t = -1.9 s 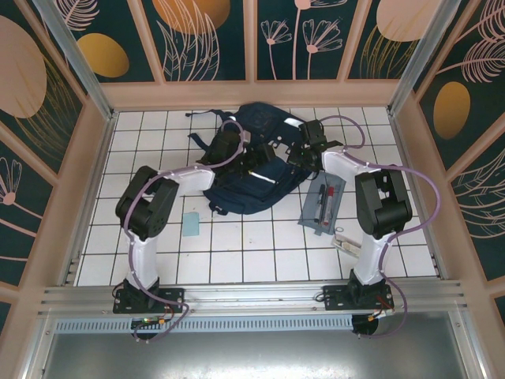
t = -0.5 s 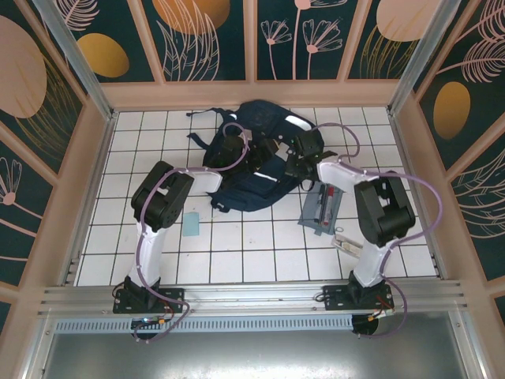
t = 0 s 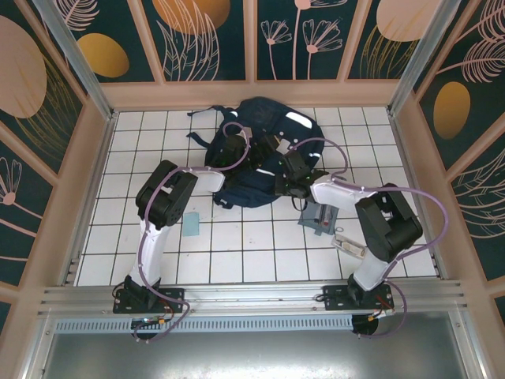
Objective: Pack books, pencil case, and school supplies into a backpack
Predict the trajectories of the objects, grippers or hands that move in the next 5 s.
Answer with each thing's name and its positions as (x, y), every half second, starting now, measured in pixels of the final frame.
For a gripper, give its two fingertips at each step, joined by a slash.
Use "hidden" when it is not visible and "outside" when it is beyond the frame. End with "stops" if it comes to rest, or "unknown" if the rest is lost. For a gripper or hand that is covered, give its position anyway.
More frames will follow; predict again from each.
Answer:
navy blue backpack: (262, 152) (261, 152) (261, 152) (265, 148) (271, 146) (272, 152) (271, 154) stops
gray mesh pencil case with pens: (322, 203) (322, 203) (323, 203) (322, 203) (321, 206) (315, 225) (314, 230) stops
left gripper: (274, 137)/(279, 146) (274, 136)/(279, 146) (271, 144)/(275, 155) (270, 139)/(275, 149) (267, 132)/(273, 141) (261, 127)/(267, 136) (249, 120)/(254, 130) (254, 144)/(256, 155) (263, 177)/(263, 188) (265, 180)/(265, 189) (267, 185)/(266, 191)
right gripper: (275, 187)/(278, 194) (290, 156)/(294, 163) (287, 160)/(292, 167) (287, 162)/(291, 170) (283, 167)/(286, 176) (262, 176)/(265, 184) (254, 174)/(257, 185) (281, 172)/(283, 181) (315, 170)/(316, 177) stops

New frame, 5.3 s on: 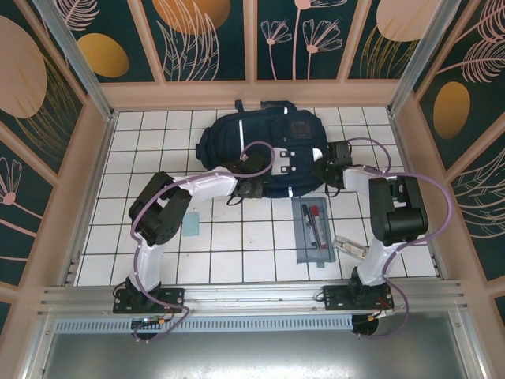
navy blue backpack: (264, 152) (264, 149) (264, 146) (274, 143) (279, 142) (278, 145) (277, 147) (273, 150) (266, 151) (262, 151) (261, 150)
left gripper: (264, 184)/(264, 190) (255, 180)/(254, 187) (246, 176)/(245, 184) (271, 167)/(271, 175) (283, 167)/(283, 176) (267, 169)/(267, 177) (245, 167)/(245, 174) (239, 167)/(239, 174) (258, 168)/(258, 178) (265, 173)/(265, 183) (252, 178)/(252, 186)
right gripper: (312, 167)/(314, 174) (312, 157)/(314, 164) (312, 146)/(314, 154) (308, 151)/(307, 160) (296, 163)/(302, 178) (293, 169)/(301, 186) (300, 171)/(302, 182) (304, 166)/(301, 174) (303, 152)/(300, 161) (297, 154)/(294, 162) (295, 160)/(292, 168)

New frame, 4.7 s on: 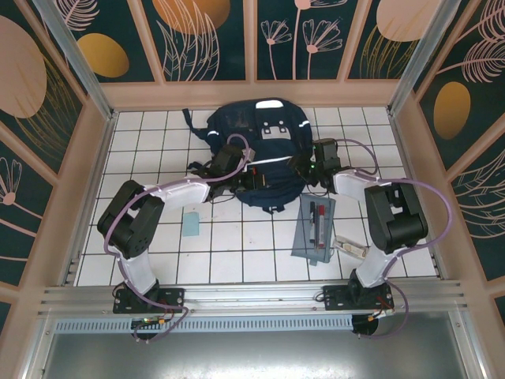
navy blue backpack: (262, 150) (260, 149) (254, 151) (269, 148) (272, 152) (272, 152) (271, 151) (267, 147) (263, 144) (260, 142) (257, 141)
gray mesh pencil case with pens: (314, 228) (314, 228) (314, 228) (315, 229) (315, 229) (315, 229) (315, 227) (318, 219) (321, 212) stops
left gripper: (264, 176)/(264, 186) (245, 179)/(244, 186) (215, 168)/(214, 174) (249, 158)/(250, 168) (261, 143)/(259, 160) (267, 158)/(267, 169) (270, 170)/(269, 182) (269, 170)/(269, 182) (268, 170)/(268, 182) (268, 171)/(268, 182) (268, 163)/(267, 174)
right gripper: (293, 159)/(290, 167) (296, 161)/(294, 168) (305, 159)/(302, 166) (290, 147)/(286, 156) (286, 158)/(301, 183) (290, 166)/(304, 187) (292, 172)/(303, 187) (290, 163)/(302, 179) (288, 153)/(301, 171) (292, 156)/(299, 167) (291, 142)/(291, 150)

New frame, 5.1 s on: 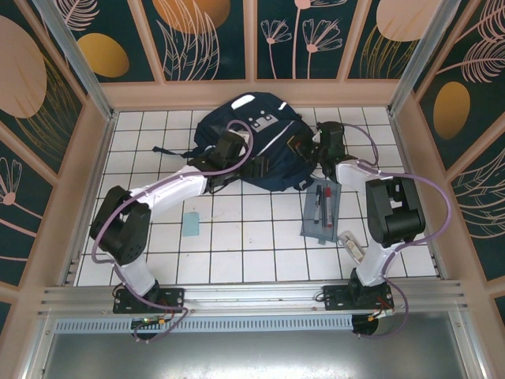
left gripper: (267, 161)/(267, 172) (268, 170)/(266, 181) (260, 171)/(258, 181) (249, 169)/(248, 177) (236, 166)/(236, 174) (237, 153)/(240, 163) (246, 152)/(240, 174) (253, 152)/(241, 179) (252, 153)/(244, 172) (249, 150)/(247, 161) (247, 146)/(246, 156)
right gripper: (291, 138)/(289, 145) (291, 136)/(287, 143) (292, 138)/(289, 145) (294, 141)/(290, 148) (293, 144)/(290, 151) (293, 143)/(289, 150) (289, 142)/(286, 149) (287, 143)/(284, 150) (287, 145)/(284, 152) (311, 150)/(307, 159) (326, 157)/(323, 166)

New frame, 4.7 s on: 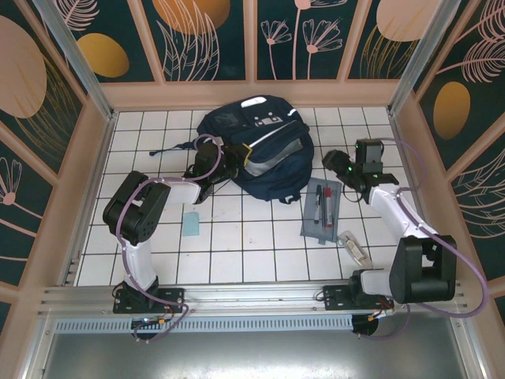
gray mesh pencil case with pens: (321, 210) (324, 203) (326, 197) (325, 188) (307, 172) (291, 163) (274, 160) (267, 158) (268, 157) (268, 155) hidden
left gripper: (249, 147)/(248, 156) (245, 146)/(245, 156) (242, 145)/(242, 156) (240, 144)/(240, 155) (241, 143)/(241, 154) (241, 143)/(241, 154) (244, 144)/(244, 154) (247, 143)/(246, 153) (250, 141)/(248, 151) (252, 138)/(250, 148) (245, 135)/(246, 145)
right gripper: (327, 154)/(323, 163) (326, 160)/(322, 167) (325, 165)/(322, 172) (322, 166)/(319, 173) (310, 150)/(307, 157) (294, 140)/(291, 147) (285, 144)/(283, 151) (282, 150)/(285, 159) (282, 152)/(289, 165) (282, 154)/(294, 171) (284, 157)/(294, 174)

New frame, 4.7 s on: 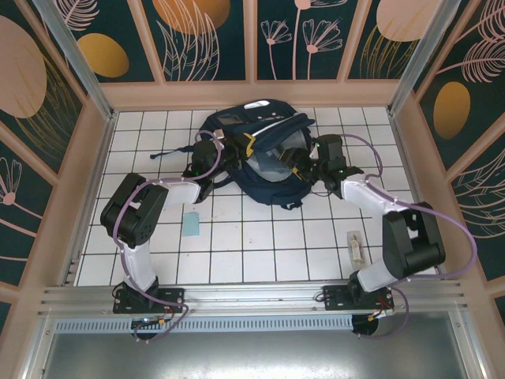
left gripper: (252, 137)/(251, 148) (241, 133)/(242, 143) (229, 129)/(234, 139) (220, 133)/(226, 141) (215, 146)/(220, 153) (232, 166)/(236, 173) (228, 147)/(233, 158) (219, 141)/(225, 151) (216, 146)/(221, 154) (215, 150)/(221, 156) (215, 150)/(221, 157)
right gripper: (282, 155)/(296, 174) (286, 158)/(293, 173) (290, 161)/(289, 173) (293, 164)/(288, 173) (295, 167)/(291, 175) (304, 140)/(301, 148) (298, 120)/(295, 130) (264, 149)/(265, 161) (248, 165)/(255, 184) (254, 167)/(258, 186) (254, 167)/(258, 186)

